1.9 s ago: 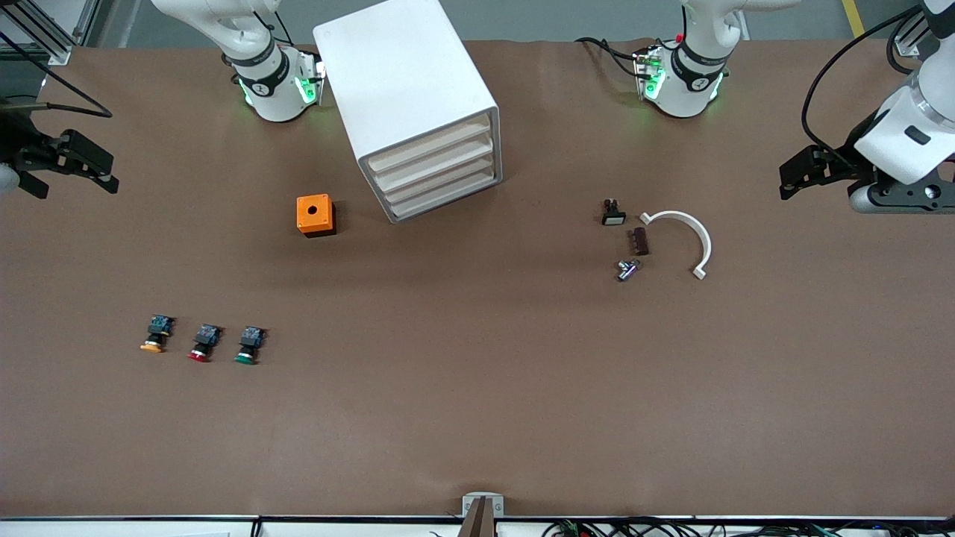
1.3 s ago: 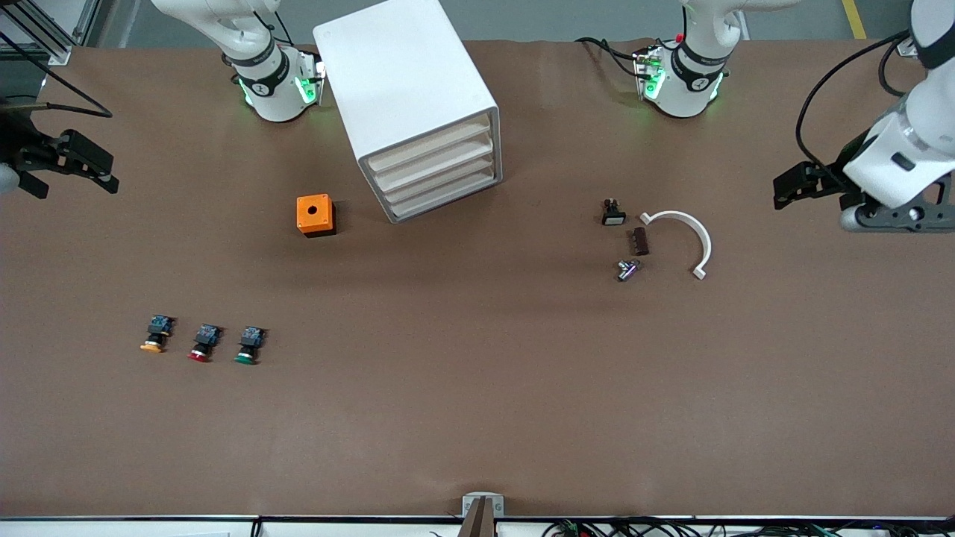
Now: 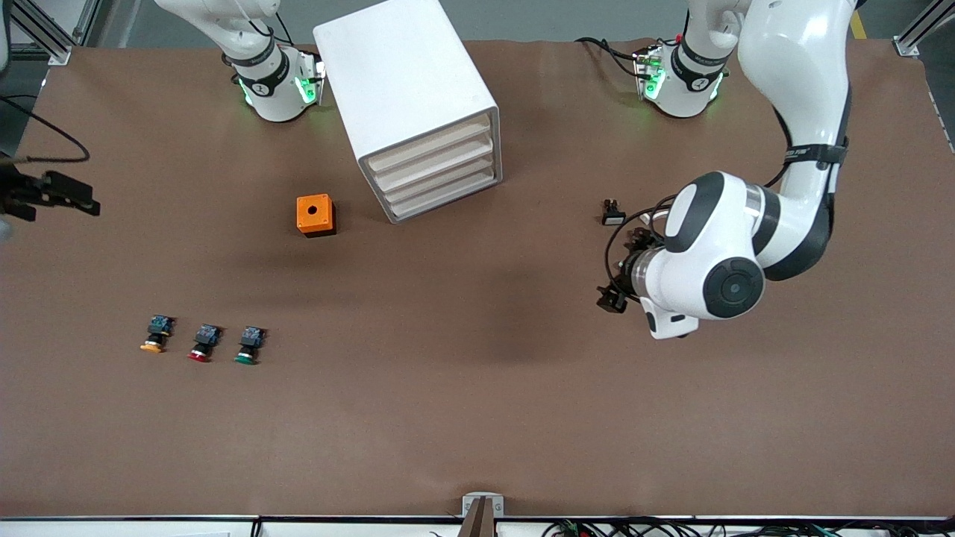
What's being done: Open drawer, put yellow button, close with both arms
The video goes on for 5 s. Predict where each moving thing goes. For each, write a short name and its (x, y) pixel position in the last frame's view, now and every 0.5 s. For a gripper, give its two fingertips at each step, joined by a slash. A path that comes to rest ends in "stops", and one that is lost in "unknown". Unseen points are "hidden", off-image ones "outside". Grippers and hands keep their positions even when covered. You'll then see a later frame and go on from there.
yellow push button: (157, 334) (157, 334) (157, 334) (157, 334) (157, 334) (158, 335) (159, 335) (166, 322) (178, 293) (193, 263) (286, 236)
white drawer: (406, 88) (406, 88) (406, 88) (406, 88) (406, 88) (406, 88) (406, 88) (412, 101) (426, 130) (439, 158) (439, 160)
robot's left gripper: (602, 289)/(627, 249) (550, 243)/(565, 202) (498, 195)/(499, 169) (483, 188)/(477, 166) (466, 177)/(460, 156) (453, 159)/(448, 142) (444, 143)/(441, 130) (447, 144)/(446, 141) (476, 190)/(475, 186) (485, 206)/(484, 198) (524, 257)/(528, 220)
robot's right gripper: (36, 215)/(96, 210) (56, 281)/(110, 278) (84, 313)/(132, 311) (117, 319)/(160, 321) (127, 326)/(168, 329) (135, 324)/(174, 327) (150, 325)/(174, 326) (158, 329)/(176, 330) (156, 307)/(176, 308) (195, 242)/(217, 249) (313, 176)/(333, 190)

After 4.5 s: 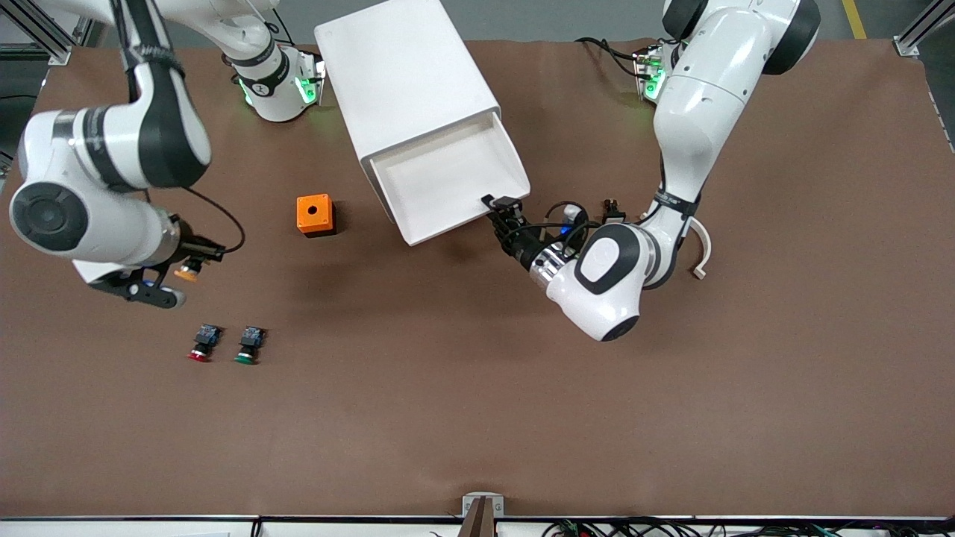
yellow push button: (191, 264) (284, 236) (377, 209) (434, 196) (439, 206) (449, 207) (449, 207) (451, 199) (442, 186) (431, 168) (424, 146)
white drawer: (439, 158) (439, 160) (440, 162) (440, 163) (440, 163) (440, 163) (440, 163) (439, 160) (431, 146) (420, 124) (411, 99)
robot's left gripper: (484, 206)/(484, 198) (522, 256)/(526, 220) (587, 286)/(603, 244) (662, 291)/(703, 265) (699, 316)/(747, 305) (643, 300)/(688, 295) (601, 282)/(645, 280) (540, 265)/(583, 257) (476, 228)/(517, 215) (446, 193)/(485, 178) (432, 167)/(470, 151)
robot's right gripper: (194, 244)/(216, 250) (311, 177)/(330, 191) (414, 167)/(428, 184) (447, 181)/(459, 198) (451, 188)/(462, 205) (460, 189)/(471, 205) (453, 177)/(474, 208) (394, 147)/(428, 185) (272, 146)/(317, 174) (121, 174)/(173, 183) (65, 198)/(123, 199)

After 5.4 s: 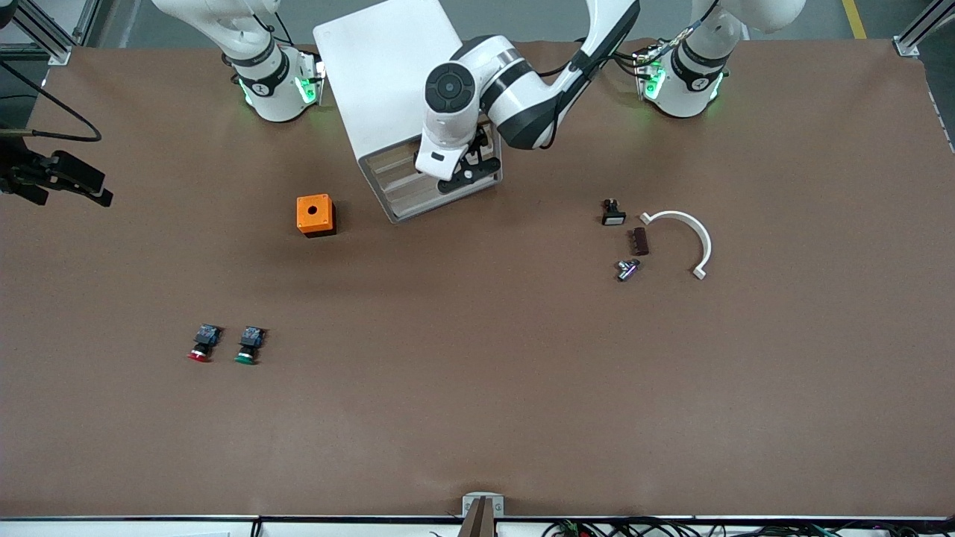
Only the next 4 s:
robot's left gripper: (431, 168)/(469, 152) (511, 260)/(552, 241) (632, 302)/(677, 279) (765, 250)/(820, 227) (784, 218)/(848, 209) (817, 200)/(880, 194) (802, 168)/(863, 164) (786, 164)/(850, 162) (780, 165)/(844, 163)
robot's right gripper: (48, 200)/(108, 201) (30, 198)/(93, 199) (31, 197)/(94, 198) (36, 195)/(99, 196) (53, 178)/(113, 178) stops

